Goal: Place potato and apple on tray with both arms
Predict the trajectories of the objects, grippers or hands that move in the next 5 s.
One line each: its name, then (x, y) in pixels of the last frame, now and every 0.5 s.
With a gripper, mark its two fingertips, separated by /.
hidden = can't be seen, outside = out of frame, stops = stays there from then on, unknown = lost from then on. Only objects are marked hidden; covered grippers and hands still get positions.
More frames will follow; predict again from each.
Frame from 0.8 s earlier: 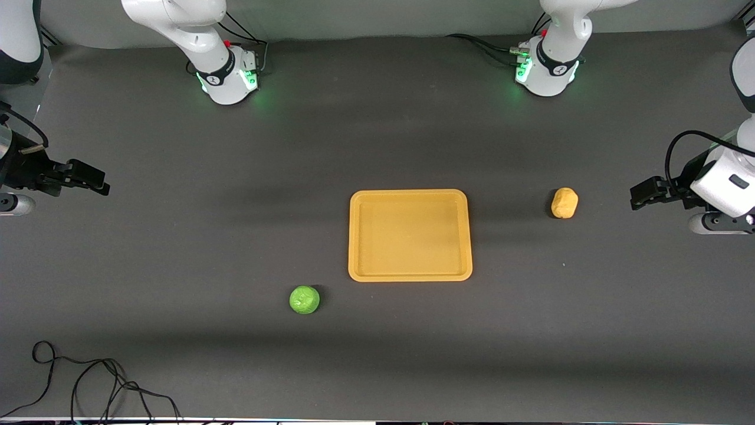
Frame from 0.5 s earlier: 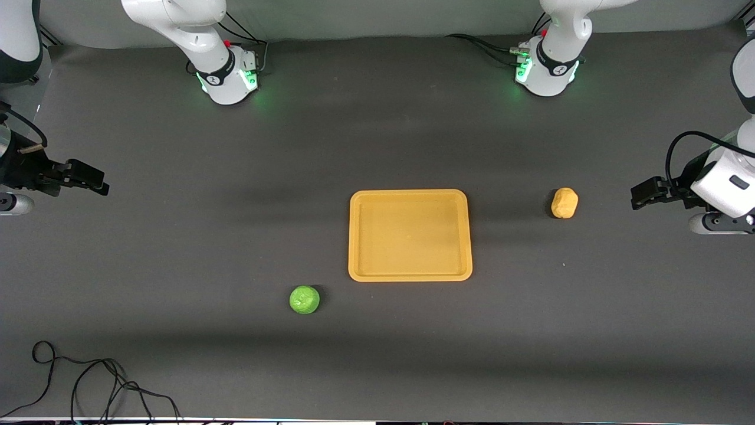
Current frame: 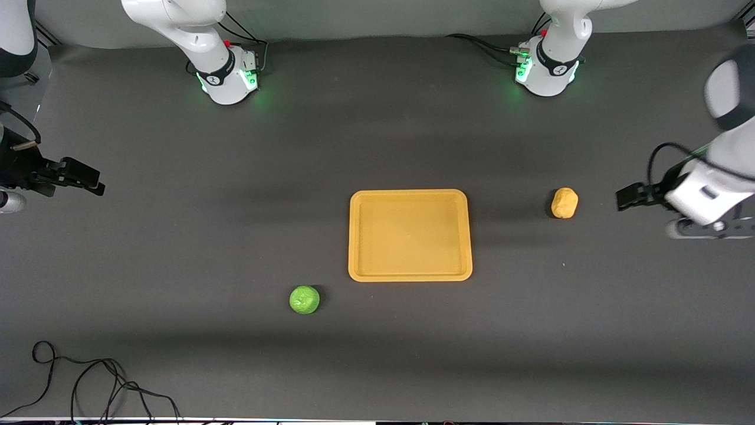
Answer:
yellow potato: (565, 203) (560, 205) (555, 207) (551, 213) (510, 220) (466, 223) (456, 226) stops
robot's left gripper: (619, 208)/(664, 207) (567, 196)/(601, 200) (549, 189)/(574, 196) (551, 199)/(567, 204) (517, 210)/(534, 212) (437, 211)/(453, 209) (441, 217)/(457, 214) (452, 229)/(484, 221) (562, 205)/(606, 203) (624, 187)/(673, 194) (658, 161)/(709, 173)
robot's right gripper: (56, 192)/(101, 191) (64, 195)/(108, 193) (66, 200)/(110, 199) (74, 207)/(118, 205) (158, 229)/(202, 229) (258, 246)/(300, 250) (265, 287)/(303, 292) (272, 299)/(306, 303) (284, 300)/(316, 304) (288, 302)/(312, 305) (258, 270)/(287, 274)

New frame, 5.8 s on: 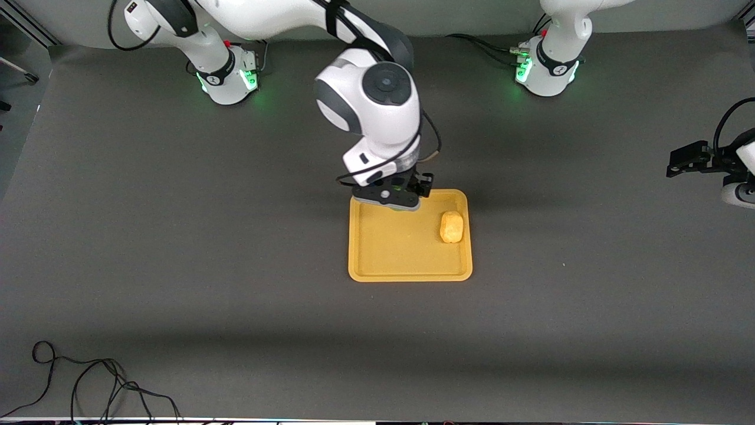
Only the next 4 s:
robot's left gripper: (671, 172)/(724, 183) (686, 177)/(740, 185) (675, 174)/(725, 182) (685, 164)/(738, 171) (676, 166)/(730, 174) (668, 171)/(721, 180) (661, 175)/(713, 183) (643, 177)/(695, 185) (646, 178)/(697, 186)
robot's right gripper: (386, 195)/(414, 200) (390, 236)/(414, 242) (389, 245)/(412, 249) (386, 239)/(419, 246) (318, 199)/(360, 209) (176, 202)/(221, 205) (81, 195)/(126, 194) (62, 195)/(108, 195) (64, 194)/(109, 193)

